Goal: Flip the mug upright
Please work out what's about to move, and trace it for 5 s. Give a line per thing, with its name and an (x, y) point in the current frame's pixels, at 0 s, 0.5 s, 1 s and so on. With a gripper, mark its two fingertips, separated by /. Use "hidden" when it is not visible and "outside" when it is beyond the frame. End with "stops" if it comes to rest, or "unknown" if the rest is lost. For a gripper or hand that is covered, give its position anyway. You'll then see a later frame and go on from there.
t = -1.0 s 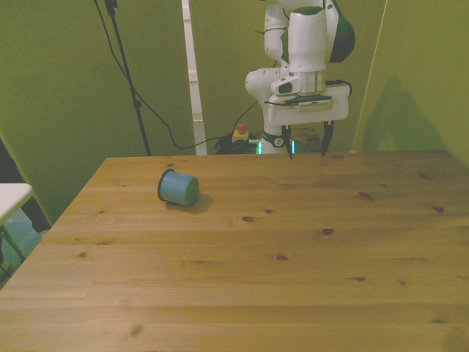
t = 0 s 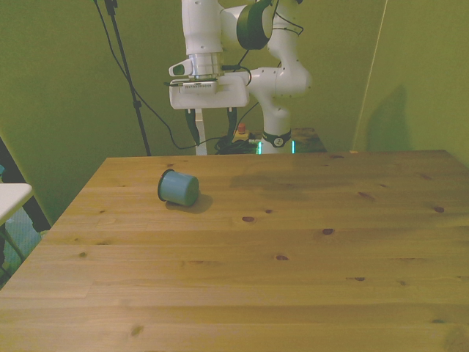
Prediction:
teal enamel mug: (178, 188) (178, 188) (178, 188) (178, 188) (178, 188) (179, 188) (181, 189) (185, 189) (189, 189) (188, 186) (169, 167)
gripper: (200, 143)/(228, 143) (163, 132)/(189, 130) (140, 150)/(165, 147) (160, 173)/(183, 164) (170, 188)/(192, 176) (184, 191)/(203, 175) (193, 193)/(210, 176) (194, 193)/(211, 175) (197, 187)/(206, 177) (194, 177)/(196, 175) (180, 158)/(180, 158)

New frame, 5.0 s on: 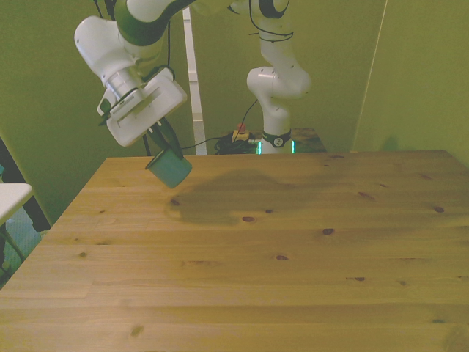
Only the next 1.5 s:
teal enamel mug: (169, 167) (170, 178) (175, 189) (180, 197)
gripper: (180, 158)/(180, 158) (182, 168)/(182, 168) (191, 186)/(191, 186) (197, 198)/(197, 198)

